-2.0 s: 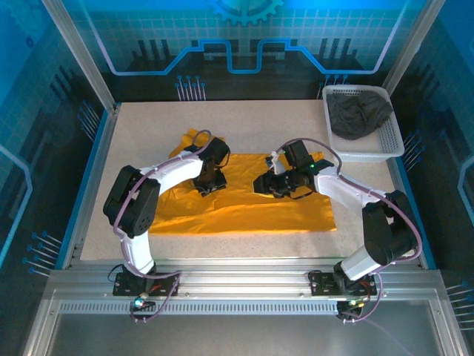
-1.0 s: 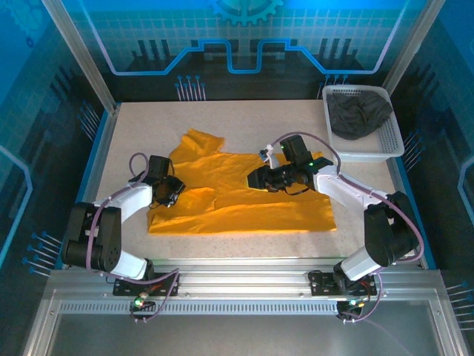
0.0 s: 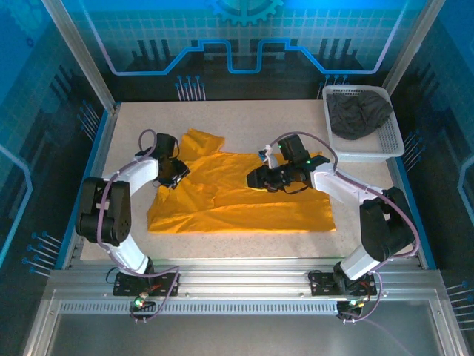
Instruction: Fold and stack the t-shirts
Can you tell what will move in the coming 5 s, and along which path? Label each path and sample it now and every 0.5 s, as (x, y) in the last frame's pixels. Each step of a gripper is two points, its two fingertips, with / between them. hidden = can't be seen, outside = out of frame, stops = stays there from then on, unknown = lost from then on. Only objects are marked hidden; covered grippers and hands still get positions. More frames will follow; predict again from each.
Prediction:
orange t-shirt: (236, 190) (236, 190) (229, 191) (224, 192) (219, 194) (215, 195) stops
robot's left gripper: (179, 182)/(185, 175) (166, 198)/(169, 193) (159, 215)/(161, 209) (136, 219)/(139, 208) (153, 152)/(159, 142) (165, 123)/(171, 115) (174, 138)/(183, 131) (176, 140)/(176, 140) (176, 119)/(176, 119) (176, 118)/(176, 118) (177, 138)/(177, 137)
robot's right gripper: (245, 185)/(252, 187) (266, 193)/(272, 195) (264, 217)/(272, 217) (243, 221)/(252, 220) (281, 148)/(290, 148) (289, 153)/(299, 153) (288, 150)/(298, 150) (288, 150)/(298, 151) (295, 157)/(305, 158) (294, 159)/(300, 159) (298, 156)/(298, 156)

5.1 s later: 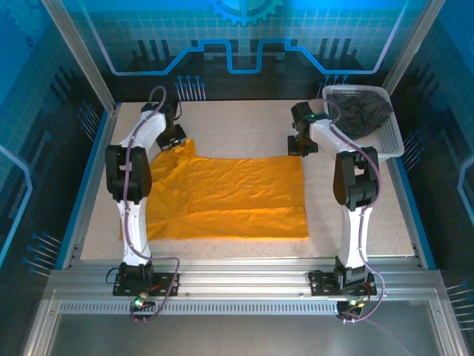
orange t-shirt: (215, 196) (217, 201) (215, 210) (215, 212) (216, 212) (217, 212) (220, 209) (229, 206) stops
robot's left gripper: (174, 146)/(174, 146) (145, 173)/(145, 173) (132, 203)/(132, 203) (132, 220)/(133, 220) (137, 229)/(137, 228) (132, 212)/(140, 198) (138, 180)/(146, 168) (156, 173)/(162, 165) (162, 178)/(164, 176) (150, 176)/(151, 176) (142, 181)/(142, 181)
robot's right gripper: (297, 154)/(298, 154) (298, 164)/(299, 164) (303, 184)/(303, 184) (303, 194)/(304, 194) (303, 196)/(312, 195) (293, 197)/(299, 197) (297, 190)/(302, 190) (303, 185)/(308, 185) stops

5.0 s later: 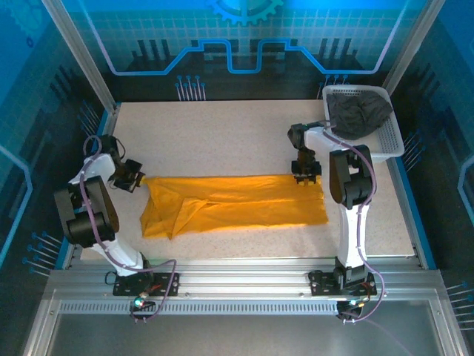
robot's left gripper: (142, 181)/(142, 180) (141, 183)/(145, 171) (157, 178)/(158, 175) (144, 180)/(145, 176) (152, 172)/(159, 162) (183, 201)/(193, 195) (193, 198)/(193, 198) (181, 199)/(194, 193) (190, 200)/(196, 197) (196, 200)/(197, 200) (207, 210)/(207, 210)
robot's right gripper: (304, 185)/(308, 185) (304, 184)/(308, 184) (304, 183)/(308, 183) (306, 181)/(306, 181) (294, 163)/(306, 163) (266, 165)/(277, 164) (266, 169)/(276, 169) (263, 169)/(273, 169) (249, 170)/(258, 171) stops

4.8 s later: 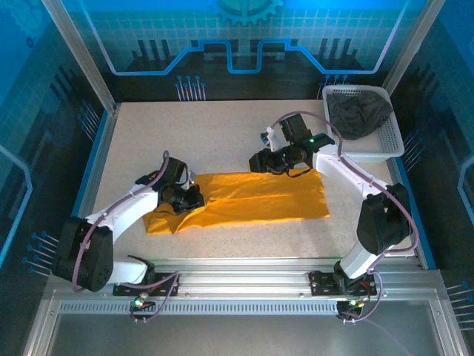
robot's left gripper: (203, 206)/(203, 205) (206, 214)/(213, 211) (179, 216)/(188, 210) (158, 212)/(166, 204) (163, 205)/(168, 199) (166, 208)/(171, 203) (165, 206)/(168, 203) (163, 212)/(170, 205) (166, 213)/(172, 208) (170, 208)/(170, 208) (171, 207)/(171, 207)
robot's right gripper: (249, 170)/(257, 171) (249, 172)/(257, 173) (256, 184)/(263, 185) (259, 189)/(266, 190) stops

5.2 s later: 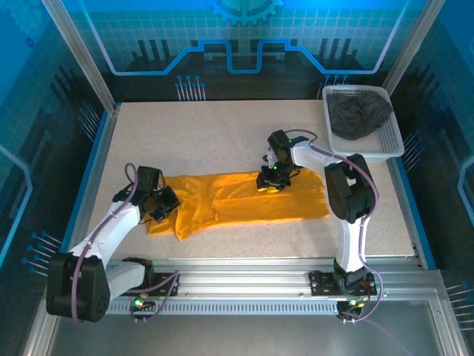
orange t-shirt: (234, 200) (234, 200) (234, 199) (234, 199) (234, 197) (235, 195) (235, 193) (237, 186) (239, 177) (240, 171) (240, 171)
robot's left gripper: (177, 205)/(177, 205) (183, 207)/(183, 207) (172, 193)/(172, 193) (164, 189)/(165, 189) (161, 192)/(161, 192) (155, 179)/(161, 175) (185, 191)/(185, 190) (215, 135)/(216, 134) (244, 120)/(248, 113) (208, 180)/(217, 171) (208, 237)/(218, 230)
robot's right gripper: (259, 190)/(267, 191) (259, 189)/(267, 191) (259, 190)/(267, 191) (259, 189)/(267, 191) (262, 188)/(269, 189) (284, 177)/(292, 178) (299, 183)/(306, 182) (287, 212)/(295, 212) (251, 214)/(262, 217) (264, 231)/(277, 233) (259, 233)/(267, 235)

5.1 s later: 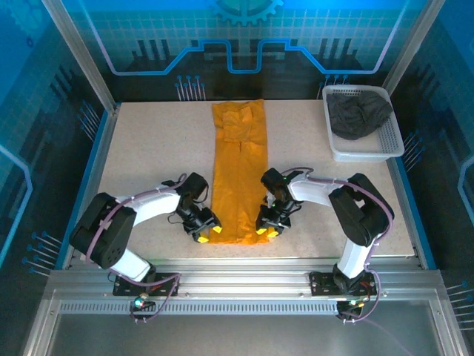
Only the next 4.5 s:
orange t-shirt: (240, 171) (240, 171) (240, 168) (240, 164) (240, 159) (239, 154) (239, 151) (239, 151) (239, 148) (240, 152)
robot's left gripper: (208, 239)/(218, 232) (208, 243)/(218, 237) (216, 241)/(216, 241) (218, 245)/(218, 245) (217, 197)/(217, 196) (215, 154)/(216, 154) (210, 155)/(217, 146) (210, 203)/(216, 189) (217, 195)/(218, 193) (219, 164)/(219, 164)
robot's right gripper: (259, 233)/(267, 235) (261, 236)/(272, 239) (264, 235)/(265, 235) (269, 245)/(269, 245) (266, 195)/(267, 195) (262, 156)/(263, 156) (264, 146)/(275, 154) (261, 181)/(272, 189) (263, 186)/(267, 191) (265, 169)/(265, 169)

